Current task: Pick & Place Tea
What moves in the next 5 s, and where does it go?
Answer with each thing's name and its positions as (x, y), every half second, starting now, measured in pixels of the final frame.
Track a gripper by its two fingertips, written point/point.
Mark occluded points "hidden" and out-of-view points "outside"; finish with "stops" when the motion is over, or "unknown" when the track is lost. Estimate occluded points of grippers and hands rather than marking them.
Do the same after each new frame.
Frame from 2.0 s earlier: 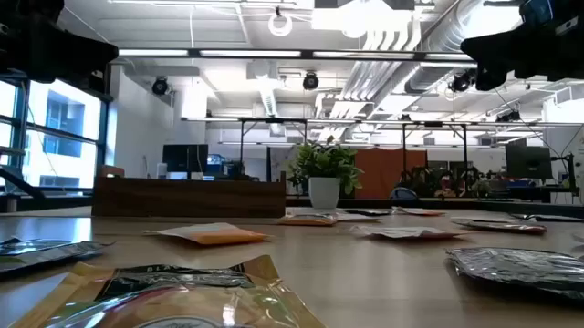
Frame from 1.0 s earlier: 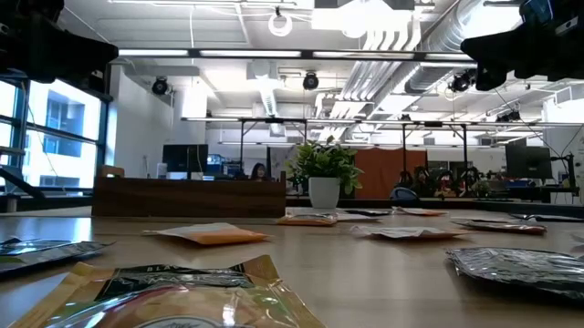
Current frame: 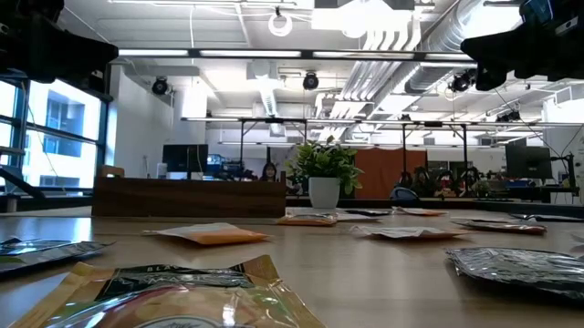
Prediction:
robot's left gripper: (114, 50)/(114, 50) (114, 50)/(114, 50) (114, 50)/(114, 50) (114, 50)/(114, 50) (114, 50)/(114, 50) (114, 50)/(114, 50) (117, 37)/(117, 37) (121, 24)/(121, 24) (118, 15)/(118, 15) (133, 17)/(125, 5) (133, 19)/(125, 6)

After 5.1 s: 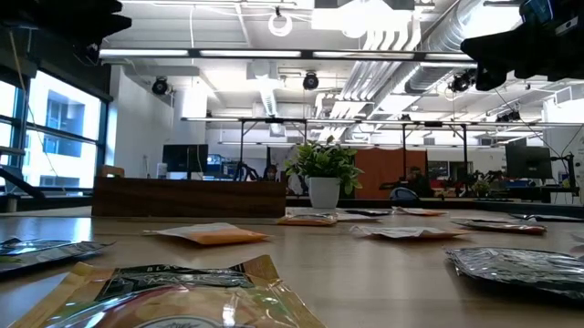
gold tea packet: hidden hidden hidden hidden hidden hidden (73, 220) (109, 198) (138, 173) (153, 160) (146, 163)
robot's left gripper: (130, 23)/(120, 8) (88, 134)/(79, 122) (12, 191)/outside outside outside outside (70, 202)/(70, 202) (108, 190)/(108, 190) (154, 149)/(154, 149) (143, 138)/(143, 138) (128, 143)/(128, 143)
robot's right gripper: (464, 43)/(462, 44) (464, 43)/(462, 44) (464, 43)/(462, 44) (464, 41)/(462, 42) (464, 37)/(462, 38) (465, 30)/(463, 31) (449, 48)/(449, 50) (448, 53)/(448, 54) stops

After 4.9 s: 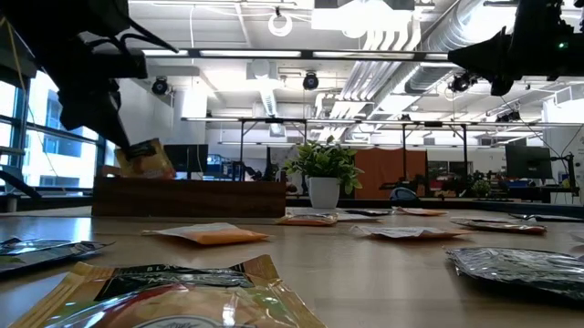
gold tea packet: (146, 163) hidden hidden hidden hidden hidden (157, 146) (155, 152) (151, 162) (147, 173) (143, 179)
robot's left gripper: (128, 142)/(128, 142) (131, 149)/(131, 150) (153, 155)/(158, 158) (151, 192)/(161, 191) (148, 214)/(152, 214) (171, 183)/(171, 183) (157, 148)/(157, 148) (132, 172)/(132, 172) (132, 179)/(132, 179) (124, 178)/(135, 182) (139, 124)/(147, 127)
robot's right gripper: (448, 55)/(448, 56) (445, 58)/(444, 62) (408, 66)/(404, 77) (354, 116)/(354, 124) (339, 133)/(340, 141) (337, 127)/(337, 135) (337, 127)/(338, 135) (337, 127)/(338, 135) (337, 127)/(337, 135) (338, 128)/(338, 137) (359, 172)/(364, 174)

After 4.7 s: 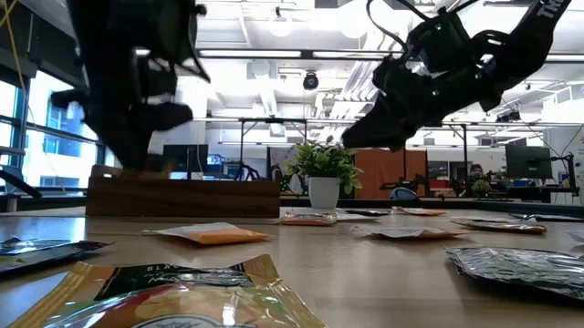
gold tea packet: (146, 177) (141, 180) (135, 183) stops
black tea packet: (367, 213) (364, 212) (362, 212) (363, 212) (367, 212) (371, 213) (363, 202) (356, 191) (288, 112) (221, 129) (211, 151)
robot's left gripper: (131, 158)/(141, 161) (148, 115)/(156, 118) (151, 112)/(158, 115) (150, 111)/(157, 115) (154, 109)/(161, 113) (155, 109)/(161, 113) (153, 110)/(160, 114) (153, 110)/(159, 114) (162, 101)/(168, 105) (133, 101)/(136, 104) (114, 95)/(115, 95)
robot's right gripper: (342, 141)/(343, 147) (366, 183)/(371, 184) (363, 214)/(369, 211) (372, 226)/(373, 225) (377, 196)/(378, 196) (386, 226)/(391, 221) (383, 230)/(386, 228) (370, 208)/(371, 208) (287, 85)/(287, 85) (217, 118)/(217, 118) (195, 161)/(195, 160)

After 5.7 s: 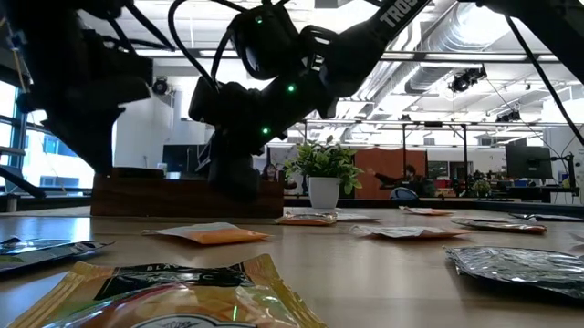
gold tea packet: (137, 184) (140, 184) (146, 181) (151, 179) stops
gold tea packet: (307, 220) (307, 220) (307, 220) (307, 220) (307, 220) (307, 220) (308, 219) (310, 219) (313, 219) (312, 217) (223, 108)
robot's left gripper: (109, 172)/(109, 172) (131, 173)/(131, 173) (139, 162)/(139, 162) (157, 141)/(157, 141) (164, 88)/(164, 88) (178, 74)/(178, 74) (178, 75)/(178, 75) (176, 76)/(176, 76) (176, 76)/(176, 76) (176, 75)/(176, 75) (181, 65)/(181, 65)
robot's right gripper: (199, 170)/(201, 158) (213, 163)/(216, 150) (211, 163)/(215, 151) (267, 132)/(270, 122) (376, 123)/(374, 121) (369, 107)/(368, 113) (326, 190)/(328, 194) (323, 214)/(327, 218) (333, 223)/(334, 224) (321, 205)/(321, 205) (245, 94)/(245, 95)

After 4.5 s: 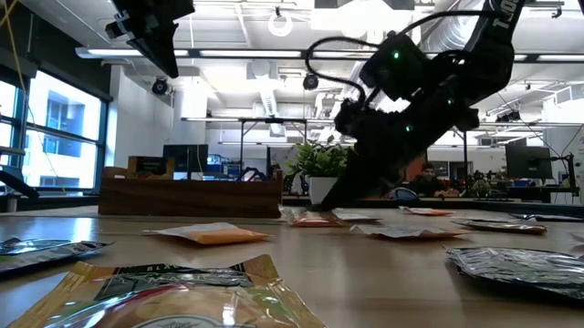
gold tea packet: (312, 217) (223, 108) (155, 138) (155, 151) (156, 165) (156, 179) stops
robot's left gripper: (176, 75)/(176, 75) (181, 65)/(181, 65) (186, 49)/(186, 49) (182, 51)/(182, 51) (182, 51)/(182, 51) (182, 51)/(182, 51) (181, 52)/(181, 52) (181, 51)/(181, 51) (183, 50)/(183, 50) stops
robot's right gripper: (321, 205)/(321, 205) (245, 94)/(245, 95) (168, 114)/(168, 114) (165, 140)/(165, 140) (173, 147)/(175, 147) (171, 138)/(180, 136) (289, 70)/(290, 68) (403, 73)/(399, 78) (455, 133)/(448, 134) (503, 169)/(504, 166) (450, 152)/(444, 157)

